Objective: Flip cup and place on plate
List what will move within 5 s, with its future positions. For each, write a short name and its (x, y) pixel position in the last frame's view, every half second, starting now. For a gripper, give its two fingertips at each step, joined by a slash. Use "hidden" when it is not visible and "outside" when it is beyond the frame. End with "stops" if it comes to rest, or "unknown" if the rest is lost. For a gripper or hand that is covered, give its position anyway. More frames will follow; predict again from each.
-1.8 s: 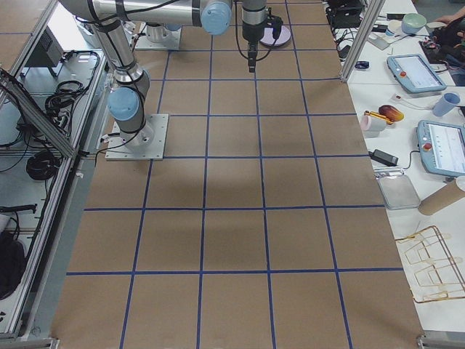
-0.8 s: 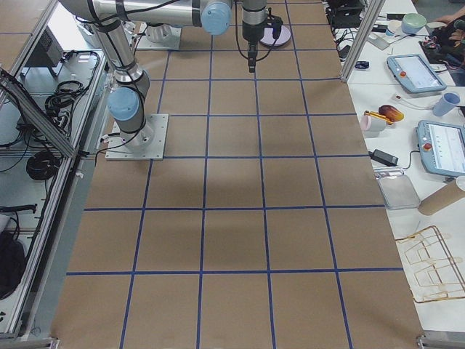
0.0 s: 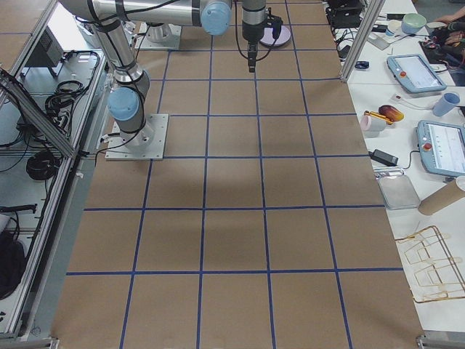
robot's left gripper: outside outside outside (214, 3)/outside (212, 5)/outside (213, 9)/outside (214, 9)/outside (214, 9)/outside (214, 9)/(213, 2) stops

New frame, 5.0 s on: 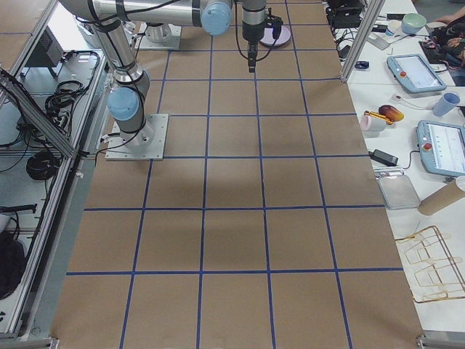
robot's left gripper: (214, 6)/(214, 5) (216, 4)/(216, 3) (217, 1)/(217, 0) (218, 0)/outside outside outside outside outside (261, 2)/(261, 2) (269, 12)/(269, 13) (269, 25)/(269, 26)

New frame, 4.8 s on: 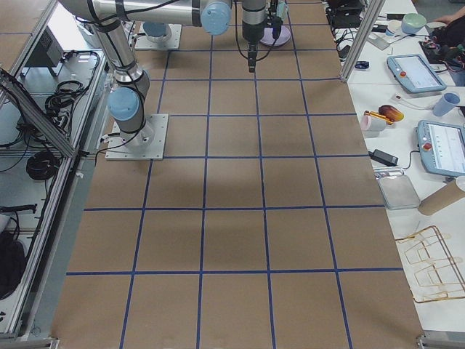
light blue cup: (280, 9) (276, 18) (271, 28) (269, 32) stops
robot's left gripper: (270, 20)/(270, 21) (269, 29)/(269, 30) (267, 32)/(266, 33) (266, 34)/(266, 35) (266, 35)/(265, 36) (265, 35)/(264, 37) (267, 28)/(264, 37) (265, 20)/(263, 29) (259, 5)/(256, 14) outside outside

